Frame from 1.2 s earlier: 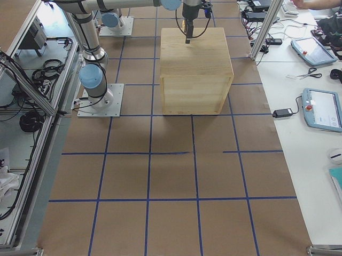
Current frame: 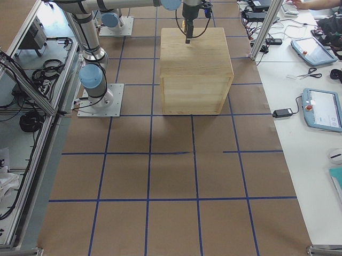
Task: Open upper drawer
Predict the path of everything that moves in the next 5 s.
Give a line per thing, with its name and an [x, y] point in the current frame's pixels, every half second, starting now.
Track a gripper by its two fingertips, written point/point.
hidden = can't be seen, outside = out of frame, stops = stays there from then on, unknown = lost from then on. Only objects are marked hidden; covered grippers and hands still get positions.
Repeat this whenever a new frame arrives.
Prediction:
right gripper: outside outside [187, 24]/[194, 24] [187, 25]/[194, 25] [187, 27]/[194, 27] [187, 30]/[194, 30] [187, 32]/[194, 32] [188, 32]/[194, 32] [188, 30]/[194, 30] [188, 27]/[194, 27] [188, 24]/[194, 24]

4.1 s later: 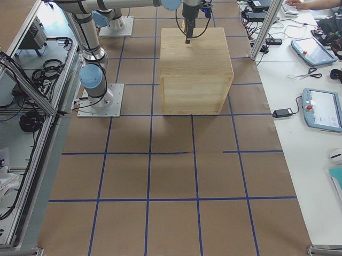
light wooden drawer: hidden hidden hidden [191, 30] [191, 28] [191, 26] [191, 24] stops
right gripper: [188, 30]/[194, 30] [188, 27]/[194, 27] [188, 23]/[194, 23] [188, 20]/[194, 20] [188, 17]/[194, 17] [187, 15]/[194, 15] [187, 13]/[194, 13] [187, 12]/[193, 12] outside outside outside

